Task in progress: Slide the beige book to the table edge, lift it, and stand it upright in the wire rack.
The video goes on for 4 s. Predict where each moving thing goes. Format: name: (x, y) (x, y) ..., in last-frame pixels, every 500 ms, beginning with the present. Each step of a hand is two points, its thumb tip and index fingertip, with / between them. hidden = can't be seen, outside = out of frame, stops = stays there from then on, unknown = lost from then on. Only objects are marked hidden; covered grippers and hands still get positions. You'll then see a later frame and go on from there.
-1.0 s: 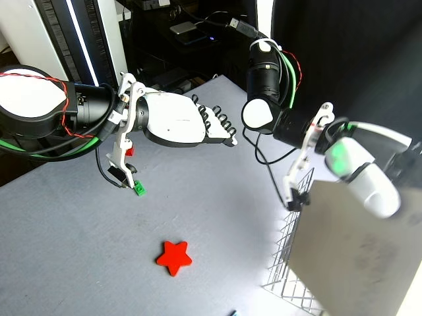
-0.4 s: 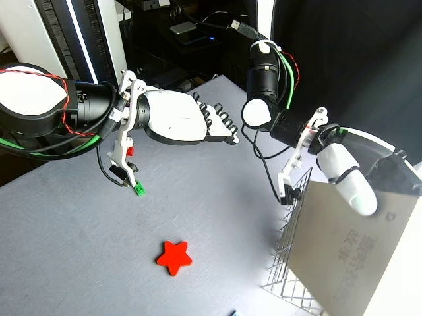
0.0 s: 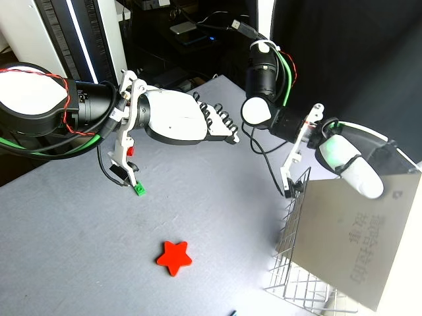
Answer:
beige book: (359, 234) (357, 222) (355, 207) (356, 206) (357, 204) (350, 199) (348, 198) (351, 200) (352, 201)
left robot hand: (211, 123)/(237, 140) (211, 123)/(237, 140) (211, 123)/(236, 140) (211, 123)/(235, 139) (210, 122)/(235, 138) (209, 122)/(233, 139) (211, 131)/(233, 149) (207, 155)/(226, 177) (200, 181)/(215, 206)
right robot hand: (377, 194)/(419, 196) (376, 178)/(412, 181) (400, 155)/(418, 172) outside outside outside (329, 41)/(405, 90) (308, 51)/(364, 94) (280, 63)/(308, 99)

